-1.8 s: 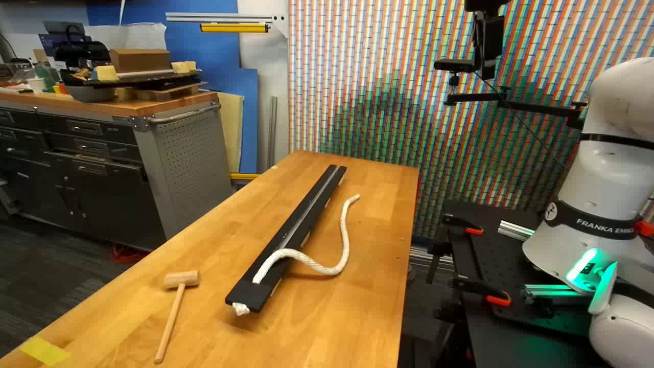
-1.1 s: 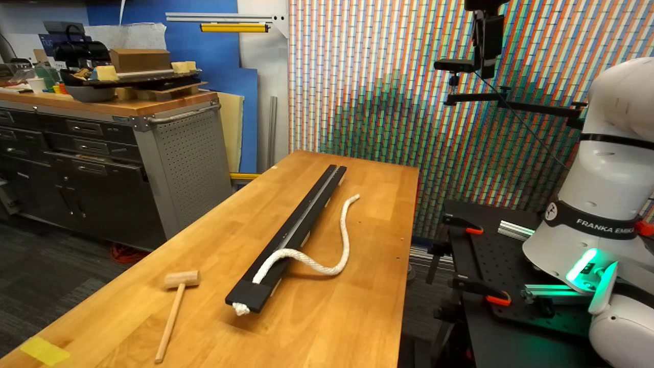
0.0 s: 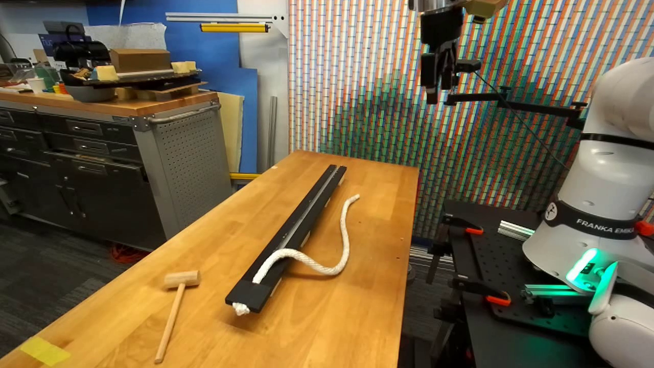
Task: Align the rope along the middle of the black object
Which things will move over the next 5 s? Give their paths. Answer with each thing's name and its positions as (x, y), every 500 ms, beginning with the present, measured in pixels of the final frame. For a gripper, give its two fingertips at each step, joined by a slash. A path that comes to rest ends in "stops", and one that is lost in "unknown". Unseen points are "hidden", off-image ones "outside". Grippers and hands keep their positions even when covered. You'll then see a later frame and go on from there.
gripper: (445, 88)/(432, 103) (409, 107)/(385, 116) (378, 132)/(348, 135) (379, 152)/(349, 152) (373, 170)/(344, 168) (370, 179)/(344, 175) (366, 186)/(342, 180) (364, 192)/(341, 187) stops

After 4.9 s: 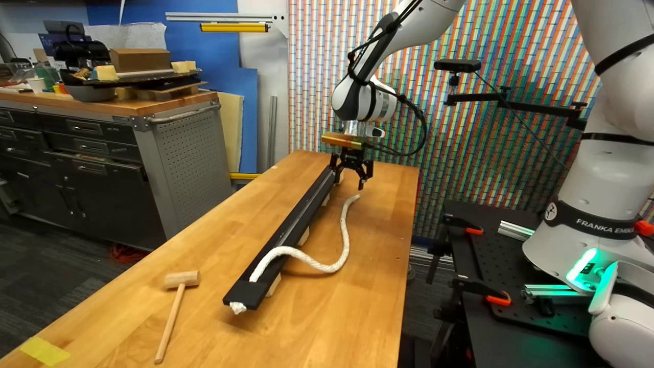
white rope: (310, 259) (310, 260) (311, 261) (311, 261) (311, 260) (311, 258) (310, 250) (309, 242) (303, 234) (298, 227) (298, 227)
gripper: (360, 190)/(338, 184) (365, 195)/(343, 189) (369, 204)/(348, 197) (363, 200)/(348, 192) (360, 201)/(355, 199) (360, 200)/(358, 199) (377, 188)/(375, 187) (368, 171)/(366, 170) (353, 156)/(351, 155) (349, 161)/(347, 160) (347, 168)/(345, 167)

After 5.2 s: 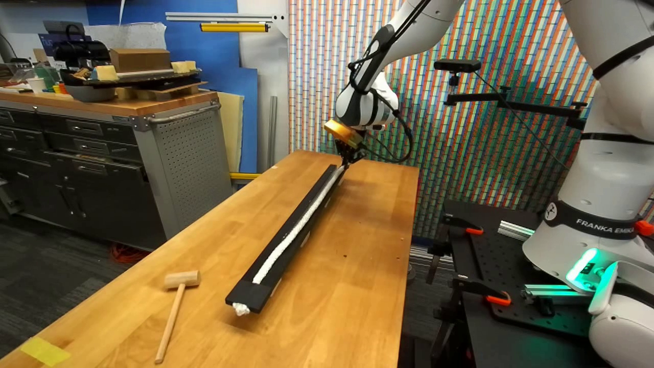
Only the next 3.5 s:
gripper: (346, 169)/(344, 167) (343, 166)/(341, 165) (342, 167)/(340, 166) (341, 167)/(339, 166) (342, 167)/(336, 163) (348, 167)/(332, 156) (351, 164)/(332, 151) (378, 172)/(355, 163)

